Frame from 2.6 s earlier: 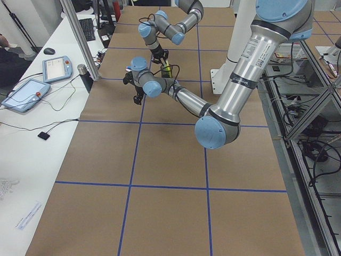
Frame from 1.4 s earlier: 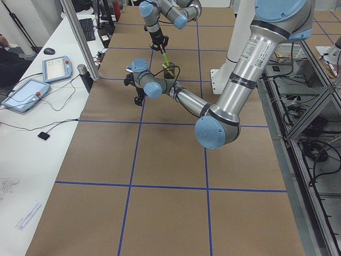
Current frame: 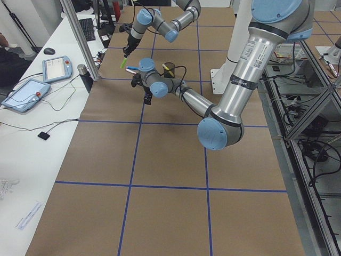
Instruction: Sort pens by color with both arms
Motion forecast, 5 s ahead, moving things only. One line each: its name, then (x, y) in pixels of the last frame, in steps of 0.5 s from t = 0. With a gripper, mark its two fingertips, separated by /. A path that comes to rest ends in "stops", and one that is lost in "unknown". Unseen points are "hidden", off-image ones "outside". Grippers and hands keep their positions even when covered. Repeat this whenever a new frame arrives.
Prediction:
green pen: (124, 63) hidden hidden hidden (140, 76) stops
robot's left gripper: (149, 104)/(154, 94) (150, 107)/(155, 97) (150, 107)/(155, 97) (150, 103)/(155, 93) (153, 86)/(155, 75) (158, 72)/(158, 61) (159, 60)/(161, 51) (158, 59)/(161, 53) (159, 64)/(162, 57) (159, 66)/(161, 60) (160, 66)/(161, 61)
robot's right gripper: (126, 57)/(127, 56) (131, 67)/(132, 66) (134, 70)/(135, 68) (135, 65)/(139, 59) (139, 56)/(143, 50) (140, 41)/(144, 36) (139, 35)/(142, 30) stops

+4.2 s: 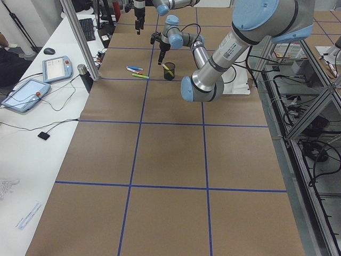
yellow pen: (168, 70) (168, 70) (168, 70) (168, 70) (168, 70) (168, 70) (168, 70) (167, 69) (165, 66) (162, 62) (158, 60)
robot's left gripper: (159, 65)/(162, 58) (160, 66)/(161, 60) (160, 66)/(161, 62) (160, 68)/(161, 63) (160, 68)/(161, 63) (160, 68)/(162, 64) (161, 68)/(163, 64) (162, 67)/(163, 65) (163, 64)/(164, 63) (161, 59)/(162, 57) (150, 54)/(151, 53)

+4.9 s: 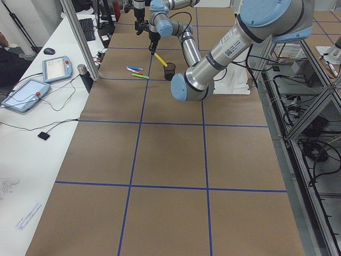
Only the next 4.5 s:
yellow pen: (160, 59) (148, 63) (147, 71) (146, 78) (146, 81) stops
robot's left gripper: (153, 55)/(153, 53) (139, 60)/(139, 58) (136, 71)/(136, 69) (139, 75)/(140, 74) (139, 74)/(140, 72) (130, 72)/(134, 63) (121, 88)/(126, 77) (113, 112)/(121, 98) (115, 136)/(123, 120) (122, 154)/(130, 136)
robot's right gripper: (139, 36)/(142, 31) (138, 35)/(141, 30) (138, 34)/(141, 29) (138, 34)/(141, 29) (138, 34)/(141, 29) (138, 34)/(141, 29) (136, 30)/(138, 25) (133, 22)/(135, 17) (136, 9)/(139, 6) (146, 6)/(148, 3)

